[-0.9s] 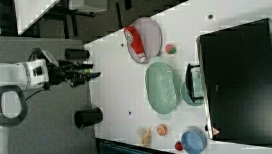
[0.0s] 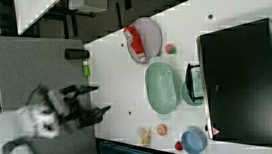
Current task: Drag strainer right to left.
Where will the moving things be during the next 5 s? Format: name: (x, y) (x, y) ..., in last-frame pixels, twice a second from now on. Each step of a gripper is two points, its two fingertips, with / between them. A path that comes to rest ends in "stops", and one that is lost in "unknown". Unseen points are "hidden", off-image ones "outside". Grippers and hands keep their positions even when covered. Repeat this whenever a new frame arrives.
green oval strainer: (162, 88) (162, 88) (162, 88) (159, 88) (156, 88) (148, 90) (139, 92) (130, 93) (123, 93) (118, 93) (115, 93)
black robot gripper: (99, 87)/(111, 106) (158, 93)/(162, 110) (158, 82)/(162, 99) (158, 83)/(162, 99) (155, 83)/(158, 98) (147, 84)/(150, 99) (139, 86)/(140, 101) (131, 87)/(132, 101) (124, 87)/(124, 101) (119, 86)/(119, 100) (110, 84)/(111, 98)

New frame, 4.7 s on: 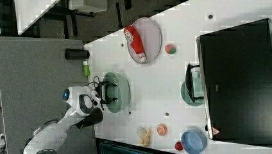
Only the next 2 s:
green oval strainer: (116, 92) (114, 93) (111, 93) stops
black robot gripper: (117, 86)/(117, 99) (104, 84)/(106, 97) (91, 82)/(95, 96) (95, 81)/(102, 100) (108, 82)/(121, 108)

